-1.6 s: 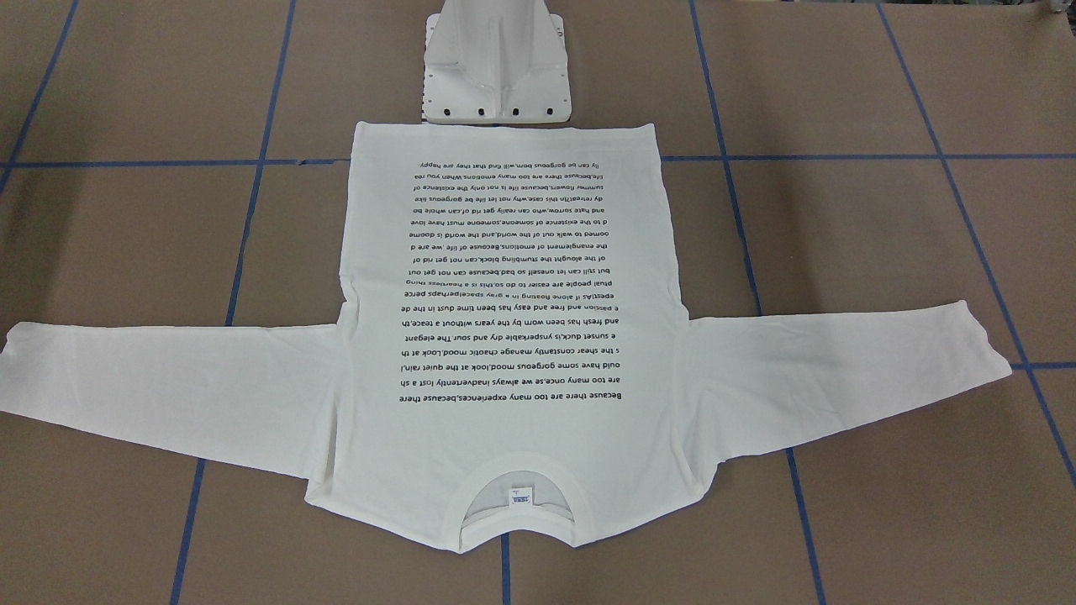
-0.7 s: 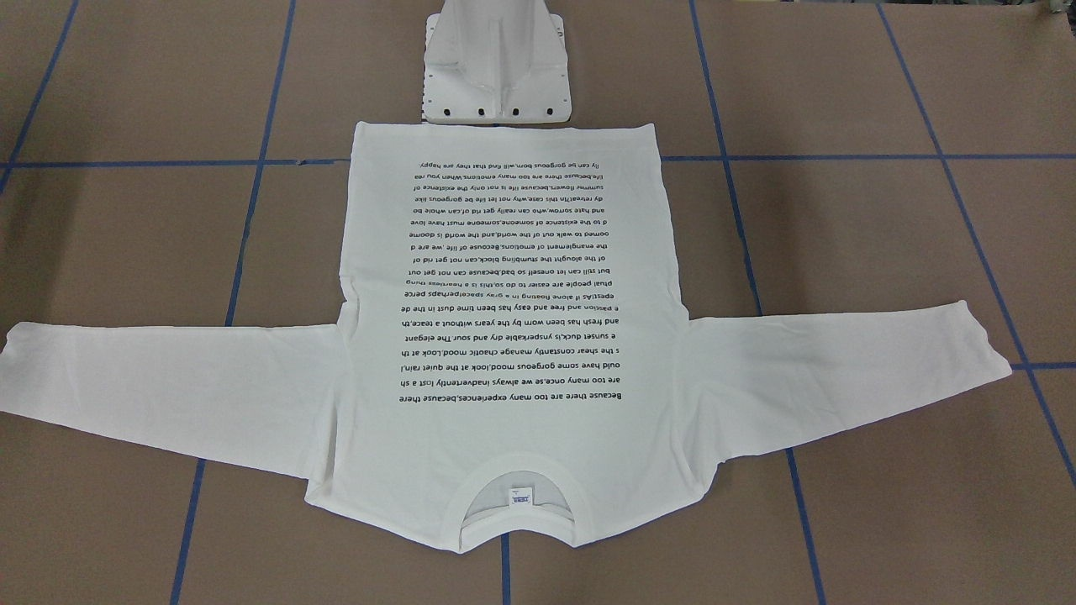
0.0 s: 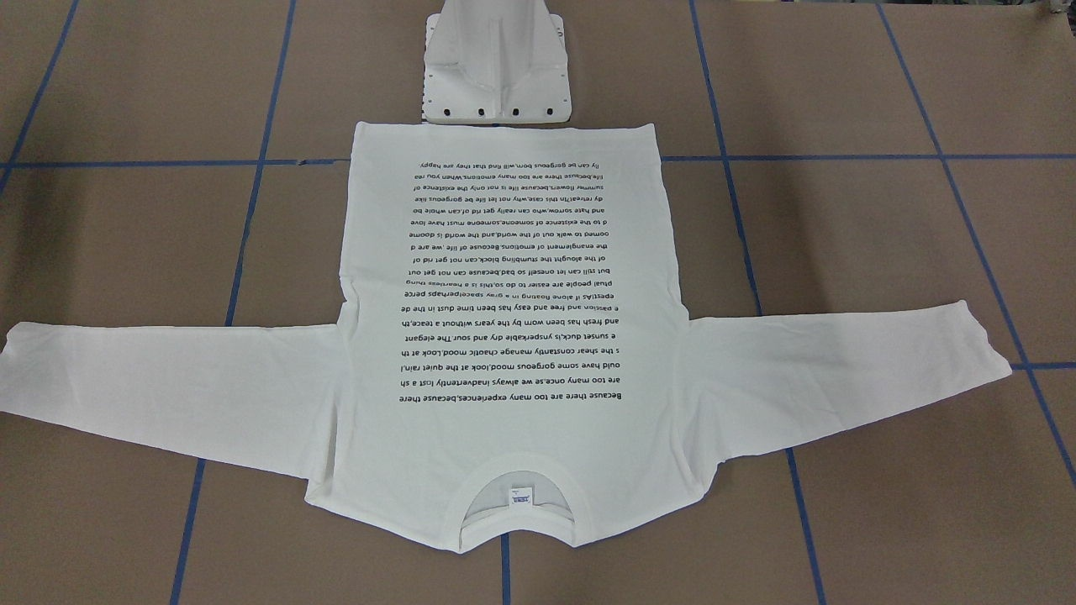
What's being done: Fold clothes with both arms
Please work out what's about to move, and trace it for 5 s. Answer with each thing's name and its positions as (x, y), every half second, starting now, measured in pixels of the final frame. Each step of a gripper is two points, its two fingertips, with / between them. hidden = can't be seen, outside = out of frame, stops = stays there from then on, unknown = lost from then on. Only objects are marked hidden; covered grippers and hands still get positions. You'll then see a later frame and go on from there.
robot's right gripper: outside outside outside (5, 358)/outside (18, 365)/outside (17, 368)/outside (18, 367)/outside (23, 365)/outside (17, 369)/outside (10, 373)/outside (5, 376)/(2, 377)

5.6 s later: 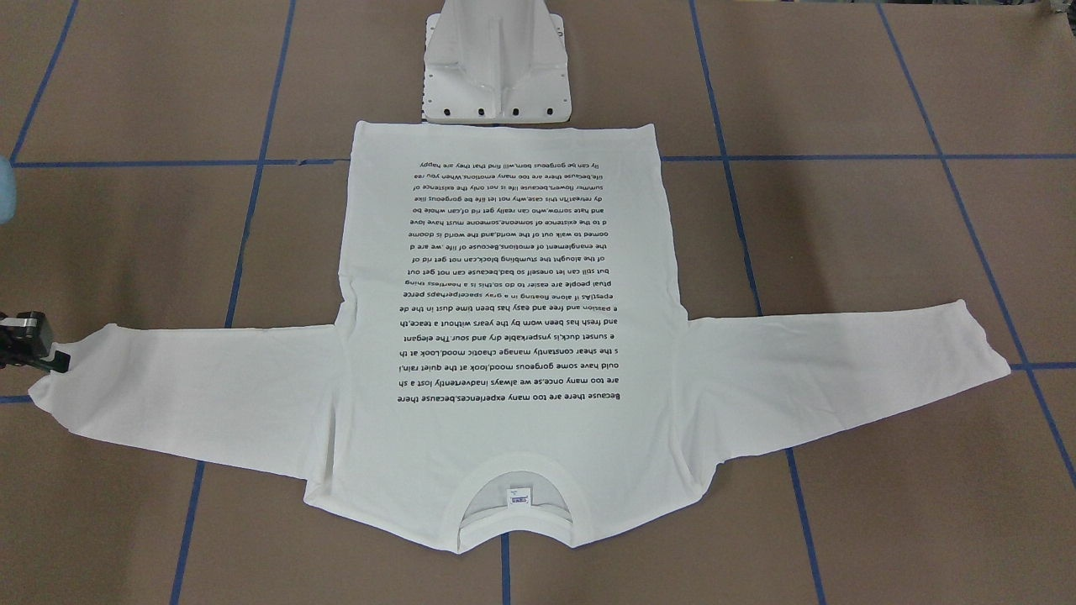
white long-sleeve shirt with black text: (511, 338) (539, 338) (548, 337) (555, 337) stops
robot's left gripper: outside outside outside outside outside outside outside outside/(1059, 289) (1019, 308)/(971, 309) (997, 317)/(949, 321) (1004, 327)/(958, 332)
robot's right gripper: (66, 365)/(64, 366) (286, 341)/(284, 341) (484, 298)/(482, 299) (614, 259)/(612, 260) (635, 306)/(632, 306) (657, 308)/(652, 309) (687, 305)/(633, 319) (601, 317)/(536, 323) (480, 315)/(410, 319) (341, 319)/(264, 327) (321, 315)/(243, 324)

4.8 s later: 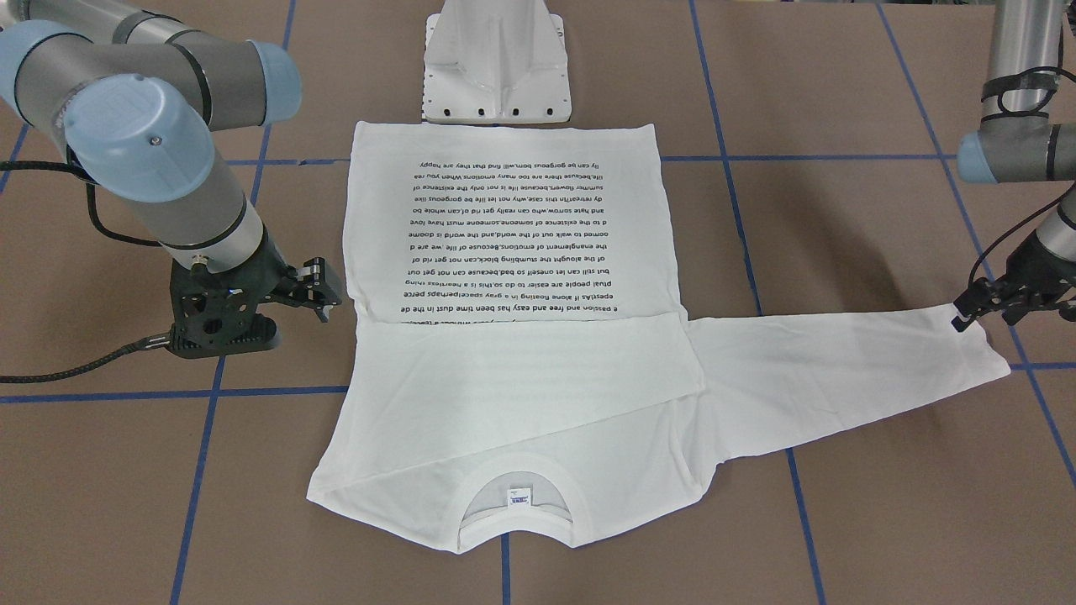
white long-sleeve shirt with black text: (563, 336) (563, 336) (563, 336) (563, 336) (563, 336) (560, 336) (558, 336) (546, 336) (532, 336) (513, 334) (513, 334)
robot's left gripper: (1003, 322)/(955, 328) (1003, 334)/(957, 339) (997, 338)/(955, 343) (990, 339)/(957, 343) (987, 339)/(958, 342) (969, 342)/(966, 343) (951, 343)/(950, 343) (870, 355)/(869, 355) (675, 333)/(673, 333) (508, 270)/(506, 270) (469, 265)/(467, 265)
robot's right gripper: (323, 316)/(246, 325) (319, 315)/(242, 324) (320, 314)/(242, 323) (321, 312)/(243, 321) (320, 312)/(242, 321) (320, 311)/(242, 320) (300, 303)/(222, 311) (252, 279)/(176, 286) (175, 276)/(97, 282) (143, 275)/(63, 280) (140, 276)/(61, 280)

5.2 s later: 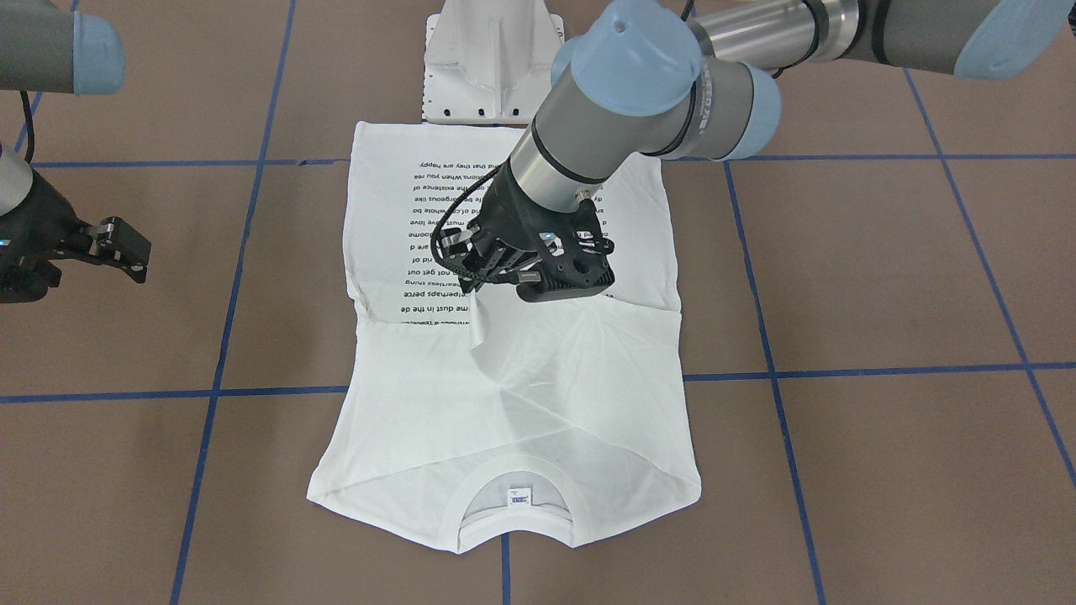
robot's left gripper: (467, 284)/(465, 284) (445, 290)/(443, 290) (425, 265)/(423, 265) (417, 255)/(408, 254) (459, 260)/(400, 256) (553, 261)/(496, 257) (643, 211)/(588, 203) (685, 193)/(630, 186) stops
robot's right gripper: (141, 276)/(61, 280) (142, 279)/(63, 283) (141, 282)/(62, 286) (142, 282)/(64, 285) (151, 281)/(73, 285) (229, 254)/(160, 254) (300, 196)/(240, 195) (366, 151)/(314, 149) (376, 130)/(326, 127) (377, 134)/(331, 130) (378, 134)/(336, 131)

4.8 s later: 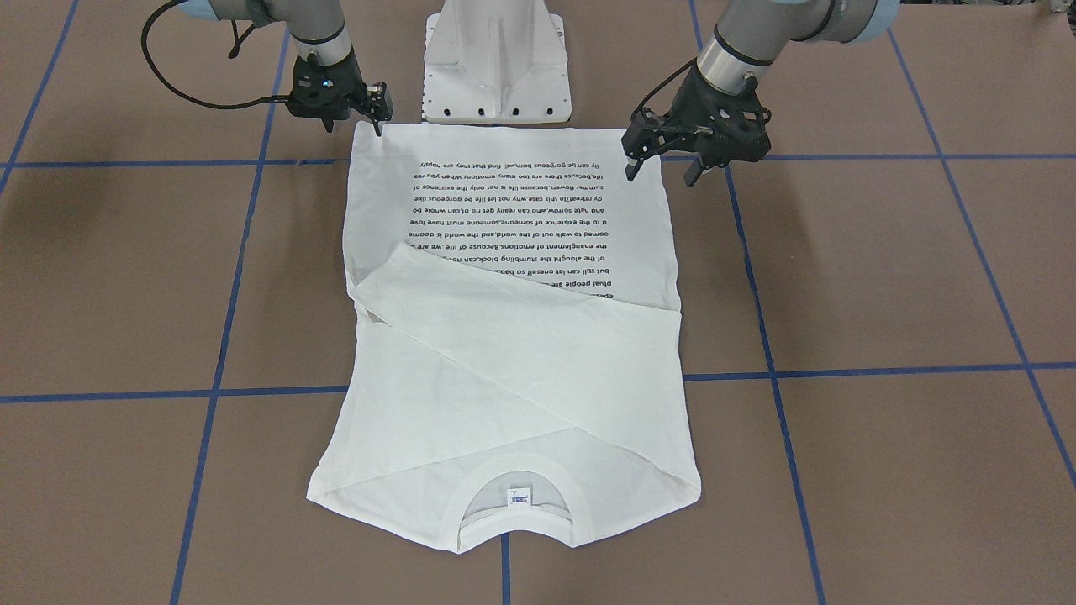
robot's left gripper: (684, 185)/(629, 178) (684, 185)/(630, 178) (683, 184)/(629, 178) (680, 183)/(626, 176) (679, 183)/(625, 175) (679, 183)/(625, 176) (679, 179)/(628, 175) (671, 147)/(626, 152) (658, 129)/(620, 134) (658, 129)/(624, 135) (659, 133)/(628, 139)
robot's right gripper: (378, 134)/(333, 131) (377, 134)/(339, 131) (372, 134)/(346, 132) (376, 132)/(353, 130) (375, 133)/(355, 132) (365, 132)/(362, 132) (373, 130)/(371, 130) (384, 130)/(382, 129) stops

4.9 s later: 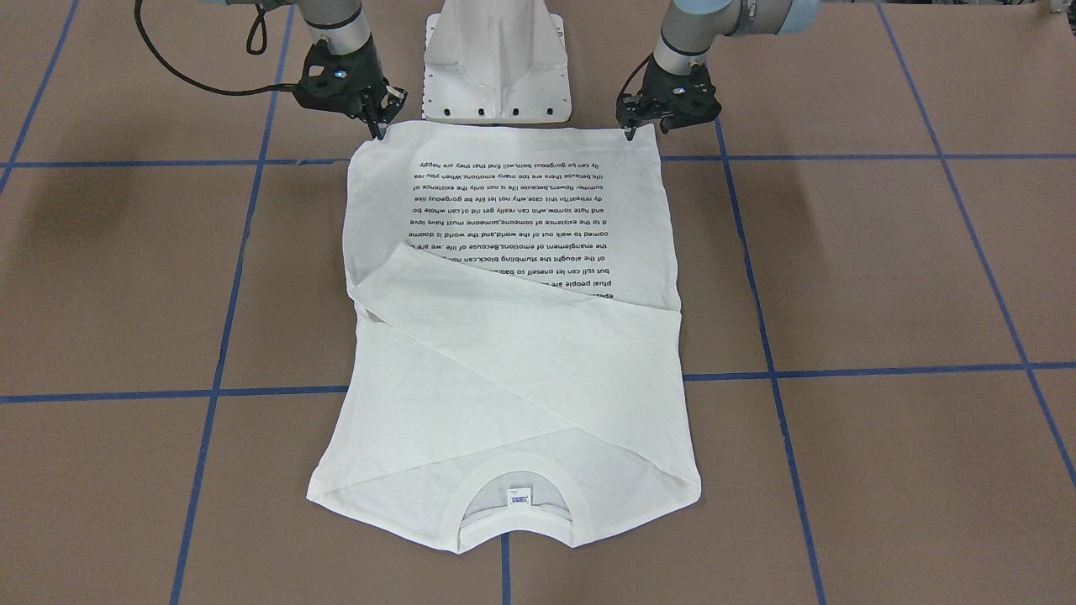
white long-sleeve shirt with black text: (513, 334) (513, 334) (513, 334) (513, 334) (513, 303) (513, 272) (512, 249) (510, 251) (512, 280) (514, 310) (516, 333)
robot's left gripper: (660, 132)/(628, 138) (654, 134)/(630, 139) (649, 135)/(633, 138) (640, 129)/(639, 129) (633, 99)/(631, 99) (628, 55)/(627, 55) (626, 20)/(624, 20) (637, 40)/(636, 40) (670, 120)/(669, 120) (681, 177)/(679, 178) (691, 265)/(689, 265)
robot's right gripper: (381, 137)/(380, 137) (380, 139)/(378, 139) (378, 141)/(376, 141) (379, 140)/(378, 139) (375, 107)/(373, 107) (358, 51)/(357, 51) (345, 12)/(343, 13) (335, 47)/(334, 47) (349, 143)/(347, 143) (326, 232)/(325, 232) (322, 314)/(321, 314)

